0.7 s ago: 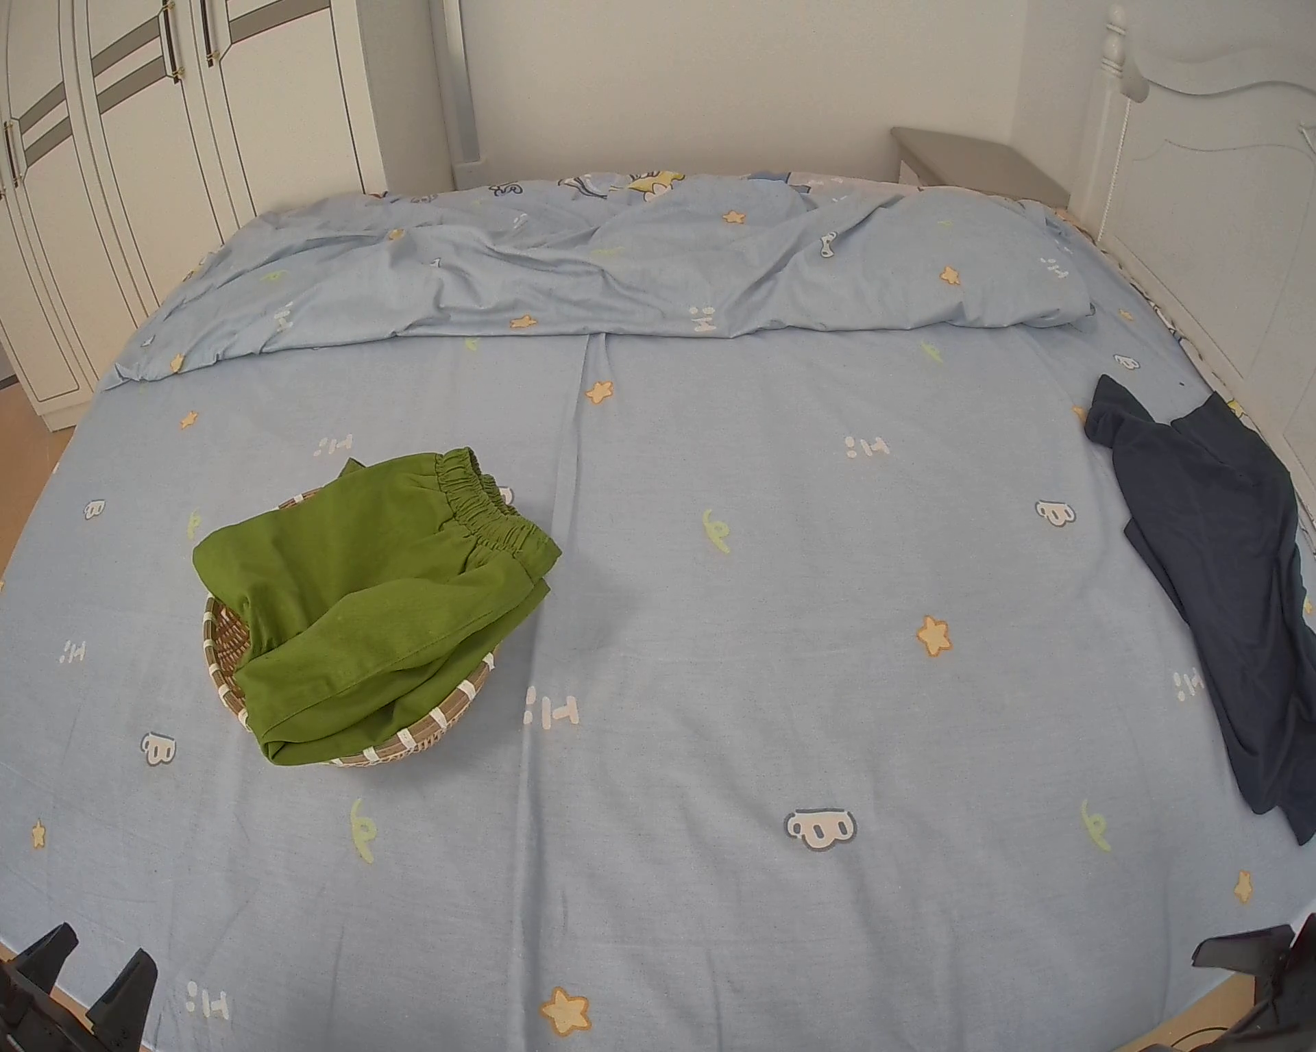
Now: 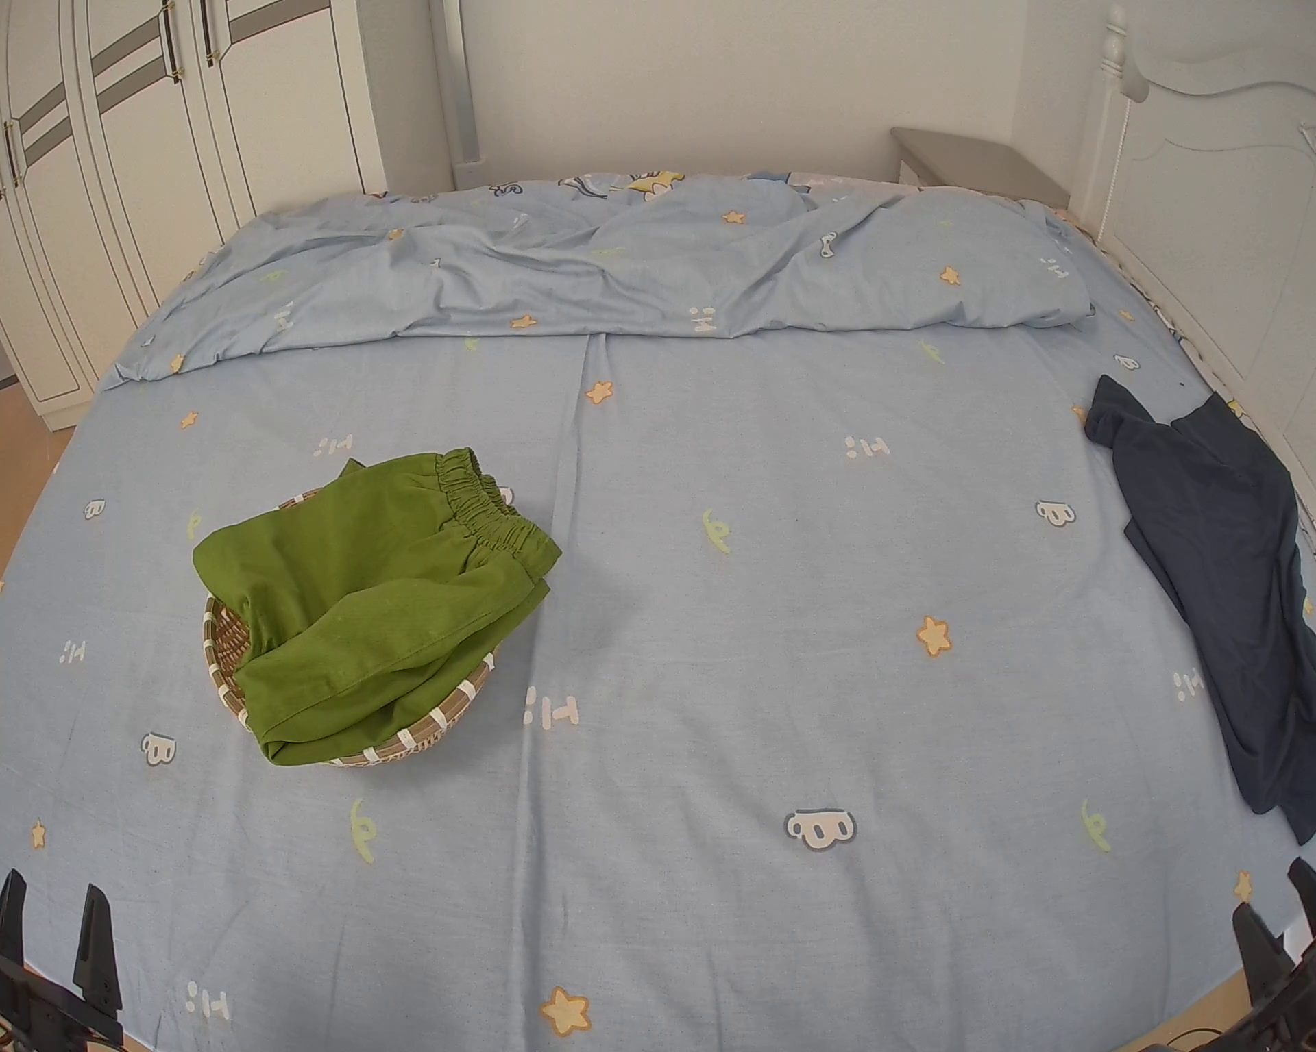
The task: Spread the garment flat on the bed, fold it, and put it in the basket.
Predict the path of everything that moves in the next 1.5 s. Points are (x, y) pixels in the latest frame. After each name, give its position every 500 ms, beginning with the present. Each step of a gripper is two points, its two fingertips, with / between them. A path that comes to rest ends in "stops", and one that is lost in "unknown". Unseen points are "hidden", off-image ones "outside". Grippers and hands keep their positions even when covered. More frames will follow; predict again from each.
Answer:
robot's left gripper: (15, 866)/(92, 885) (17, 867)/(100, 892) (53, 880)/(150, 932) (59, 880)/(155, 935)
robot's right gripper: (1232, 911)/(1287, 866) (1267, 855)/outside (1236, 883)/(1305, 835) (1236, 884)/(1305, 835)

